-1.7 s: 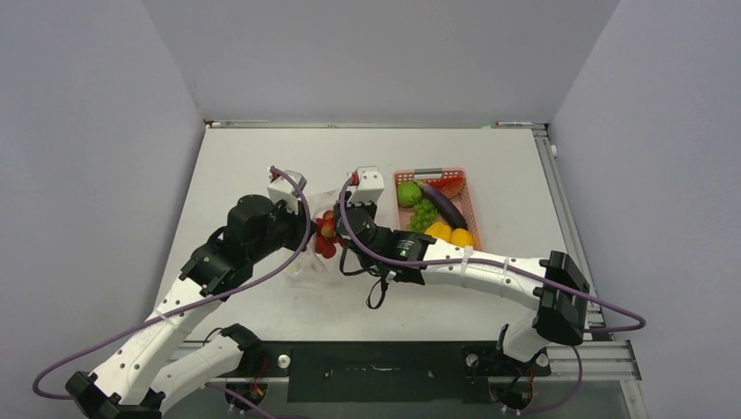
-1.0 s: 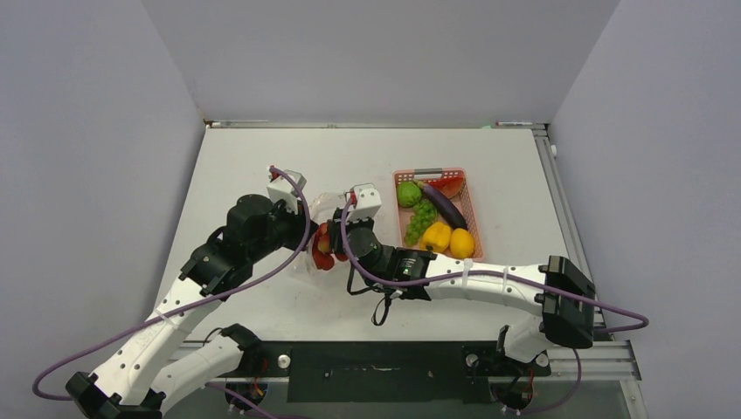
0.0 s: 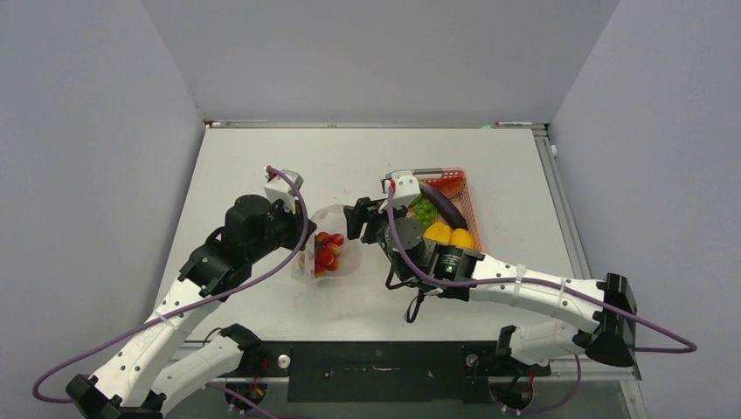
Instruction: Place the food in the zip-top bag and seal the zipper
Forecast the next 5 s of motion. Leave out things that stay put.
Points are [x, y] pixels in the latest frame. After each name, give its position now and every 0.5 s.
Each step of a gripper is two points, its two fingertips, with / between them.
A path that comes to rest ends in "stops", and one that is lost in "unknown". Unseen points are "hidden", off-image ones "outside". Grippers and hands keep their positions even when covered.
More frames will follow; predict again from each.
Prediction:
green grape bunch: [420, 221] [420, 221] [420, 221] [419, 222] [419, 223] [418, 223] [419, 221] [420, 213] [409, 212] [385, 223] [364, 232]
robot's right gripper: [348, 206]/[371, 202] [388, 202]/[417, 198] [410, 205]/[440, 202] [417, 210]/[442, 210] [413, 210]/[436, 211] [418, 214]/[430, 214] [421, 212]/[427, 212] [426, 193]/[432, 194] [415, 189]/[421, 189] [382, 208]/[387, 206] [333, 236]/[337, 231]

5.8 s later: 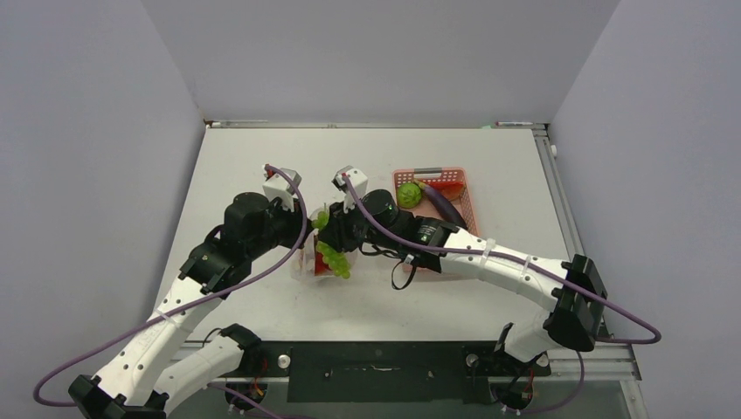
clear zip-top bag: [326, 243] [325, 243] [324, 243] [321, 244] [320, 244] [320, 245] [321, 245] [321, 245] [322, 245] [338, 244] [359, 243]
red strawberry bunch: [328, 253] [325, 254] [322, 255] [316, 259] [313, 261] [311, 262] [309, 264] [309, 264] [309, 265] [336, 269] [370, 267]
green grape bunch: [331, 247] [332, 243] [332, 239] [332, 235] [332, 235] [332, 237] [333, 238] [333, 238] [333, 238] [343, 237] [357, 237]
robot's left gripper: [313, 223]/[314, 223] [313, 223]/[315, 224] [316, 224]/[317, 225] [319, 225]/[321, 226] [319, 225]/[321, 226] [319, 225]/[320, 225] [319, 225]/[320, 225] [319, 225]/[320, 225] [320, 226]/[322, 227] [319, 234]/[320, 234] [323, 241]/[324, 242]
robot's right gripper: [321, 235]/[326, 232] [328, 225]/[334, 222] [331, 216]/[338, 214] [322, 208]/[342, 206] [320, 206]/[343, 203] [342, 209]/[366, 204] [364, 232]/[386, 228] [364, 242]/[381, 241] [366, 240]/[369, 240] [366, 227]/[368, 227] [372, 206]/[375, 205]

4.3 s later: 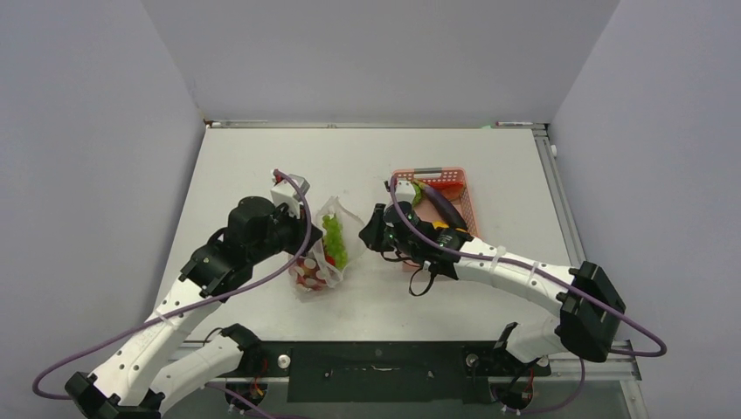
clear zip-top bag: [324, 245] [359, 241] [359, 246] [356, 247] [351, 244] [346, 242] [341, 241] stops
red strawberry bunch: [313, 270] [371, 269] [367, 265] [364, 263] [360, 261] [356, 259] stops
green grape bunch: [333, 240] [359, 234] [353, 242] [347, 244] [340, 243] [334, 243] stops
robot's left gripper: [321, 231]/[322, 232] [321, 240]/[323, 241] [329, 252]/[330, 253] [327, 236]/[329, 236] [317, 243]/[319, 243] [316, 246]/[318, 247] [313, 244]/[314, 245] stops
robot's right gripper: [362, 234]/[364, 234] [371, 213]/[374, 212] [380, 232]/[383, 231] [377, 218]/[380, 217] [380, 224]/[383, 224] [373, 220]/[393, 217] [401, 193]/[429, 191] [419, 196]/[451, 194] [430, 203]/[456, 200] [431, 205]/[454, 199] [434, 210]/[456, 204]

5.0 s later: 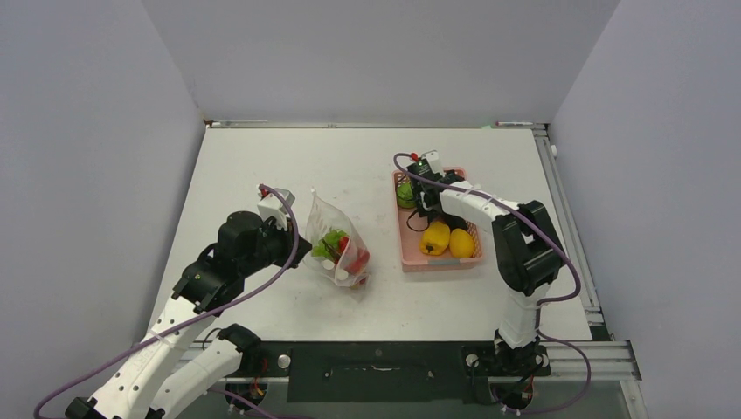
purple eggplant: [445, 207] [445, 207] [444, 208] [437, 199] [425, 181] [380, 165] [333, 176] [317, 191] [319, 199] [319, 204] [320, 210]
robot's right gripper: [434, 210]/[455, 204] [438, 210]/[458, 204] [445, 209]/[455, 206] [447, 195]/[458, 193] [419, 180]/[433, 178] [378, 170]/[391, 166] [333, 184]/[344, 177] [319, 197]/[330, 190] [317, 205]/[328, 198] [312, 205]/[323, 197] [315, 210]/[325, 201]

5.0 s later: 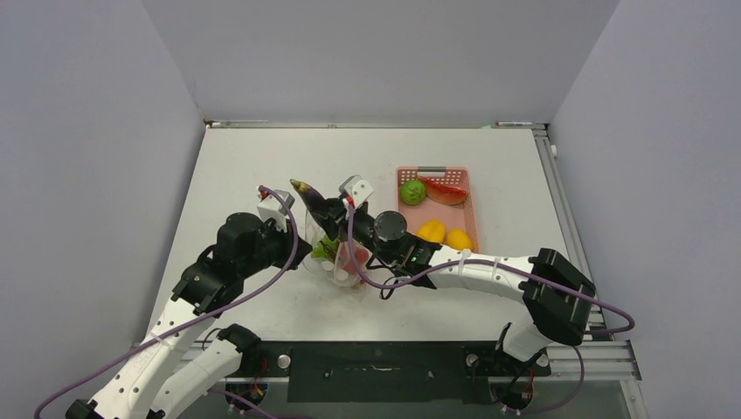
purple eggplant: [320, 208] [328, 231] [330, 236] [330, 236] [330, 236] hidden hidden hidden hidden [335, 235] [336, 235]
robot's right gripper: [315, 210]/[325, 201] [312, 214]/[330, 196] [317, 213]/[336, 195] [318, 218]/[336, 201] [319, 218]/[335, 205] [321, 231]/[334, 220] [327, 229]/[333, 225] [321, 225]/[326, 220] [326, 228]/[331, 223] stops

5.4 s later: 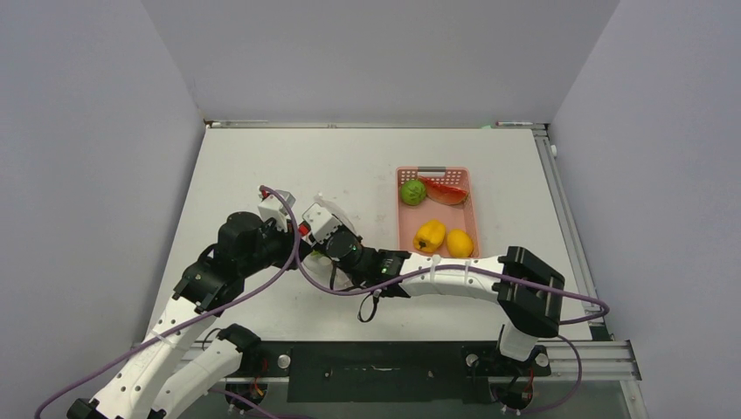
yellow bell pepper: [430, 236] [430, 236] hidden [430, 236] [429, 236] [427, 236] [427, 236] [427, 237] [419, 228] [408, 215] [397, 202]
robot's right gripper: [328, 231]/[333, 225] [322, 222]/[343, 204] [350, 208]/[378, 192] [397, 211]/[432, 199] [415, 223]/[454, 220] [416, 226]/[453, 233] [419, 230]/[452, 241] [417, 228]/[447, 240] [419, 233]/[443, 242] [421, 222]/[446, 230] [403, 202]/[429, 202]

